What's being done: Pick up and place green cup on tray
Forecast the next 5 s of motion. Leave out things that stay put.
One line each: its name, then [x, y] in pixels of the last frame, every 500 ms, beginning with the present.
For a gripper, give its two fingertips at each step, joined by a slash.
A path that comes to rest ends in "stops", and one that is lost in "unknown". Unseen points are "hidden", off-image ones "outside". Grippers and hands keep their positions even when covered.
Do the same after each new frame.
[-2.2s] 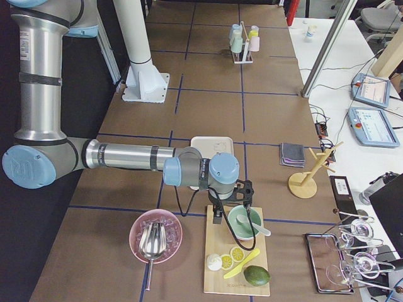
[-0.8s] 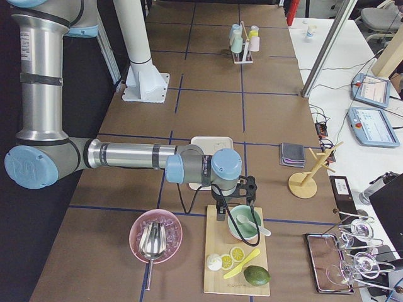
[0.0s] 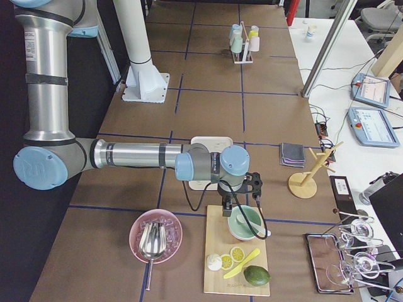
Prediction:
cream rectangular tray: [213, 163] [213, 163] [213, 163] [213, 163] [213, 163] [213, 163] [213, 163] [214, 157] [215, 148] [217, 139] [222, 112]
robot's right gripper: [226, 189]/[225, 211] [224, 181]/[222, 201] [217, 179]/[216, 197] [211, 180]/[210, 198] [209, 181]/[209, 199] [209, 182]/[209, 197] [208, 188]/[208, 193] [209, 188]/[209, 188] [210, 181]/[210, 181] [214, 159]/[214, 159] [223, 128]/[223, 128]

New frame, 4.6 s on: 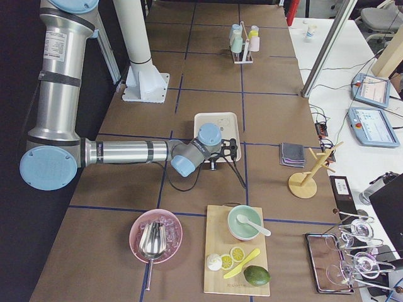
cream rectangular tray: [217, 137] [224, 106] [223, 91] [217, 88] [216, 89] stops
robot's left gripper: outside outside outside outside outside outside outside outside outside outside/[225, 5] [234, 8]/[222, 15]
robot's right gripper: [217, 152]/[217, 153] [222, 123]/[222, 124] [214, 108]/[214, 108] [209, 104]/[209, 104] [209, 103]/[209, 104] [212, 96]/[210, 107] [219, 90]/[216, 104] [225, 90]/[222, 103] [227, 102]/[225, 116] [227, 119]/[227, 134] [229, 132]/[230, 147]

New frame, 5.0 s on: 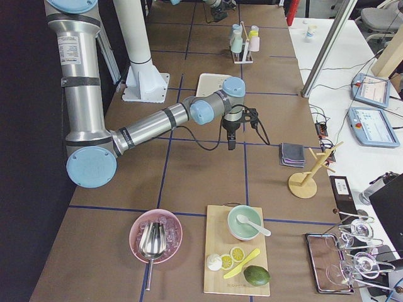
robot's left gripper: [234, 9]/[222, 16] [238, 19]/[227, 21] [238, 33]/[228, 30] [236, 40]/[227, 35] [237, 43]/[228, 37] [238, 46]/[230, 39] [240, 48]/[231, 42] [241, 48]/[233, 42] [242, 48]/[234, 42] stops
robot's right gripper: [229, 132]/[230, 148] [230, 140]/[231, 155] stops

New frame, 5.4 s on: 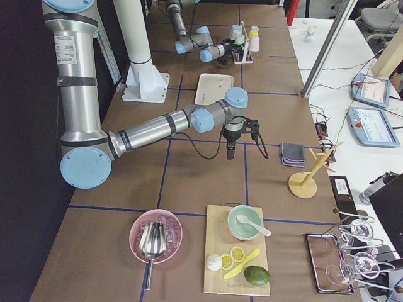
pale green cup: [239, 42] [239, 37] [240, 32] [239, 25] [239, 18] [236, 23] [230, 36] [225, 50] [222, 61] [221, 69] [220, 73]
robot's left gripper: [244, 44]/[237, 40] [245, 40]/[238, 36] [245, 35]/[239, 32] [245, 27]/[238, 24] [245, 17]/[238, 15] [240, 19]/[232, 23] [232, 32]/[224, 39] [227, 45]/[219, 52] [226, 60]/[219, 66] [226, 69]/[219, 73] [222, 76]/[215, 79]

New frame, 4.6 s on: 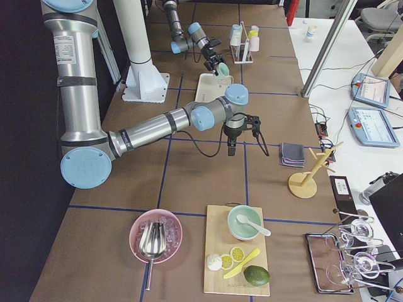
pale green cup: [221, 70] [220, 74] [219, 77] [218, 80] [218, 80] [218, 80] [218, 80] [219, 81] [220, 81] [220, 83] [220, 85]
robot's left gripper: [225, 71]/[218, 74] [221, 76]/[214, 80] [221, 79]/[215, 83] [222, 80]/[215, 84] [222, 81]/[215, 84] [223, 81]/[215, 85] [223, 80]/[216, 84] [224, 80]/[216, 84] [224, 79]/[216, 84] [224, 78]/[215, 84] [226, 76]/[217, 82]

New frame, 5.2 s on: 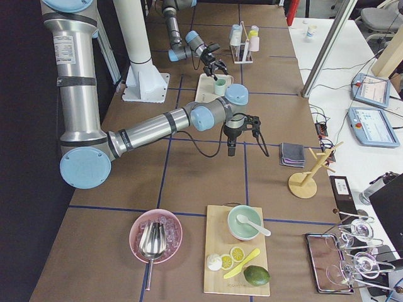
robot's left gripper: [227, 74]/[218, 80] [233, 57]/[223, 62] [252, 29]/[243, 35] outside/[253, 4] outside outside outside outside outside stops
robot's right gripper: [231, 139]/[230, 155] [231, 138]/[231, 155] [233, 138]/[232, 154] [234, 138]/[234, 154] [237, 139]/[236, 155] [241, 146]/[241, 164] [235, 178]/[237, 200] [228, 190]/[230, 213] [225, 194]/[225, 218] [227, 197]/[228, 221] [228, 197]/[228, 221]

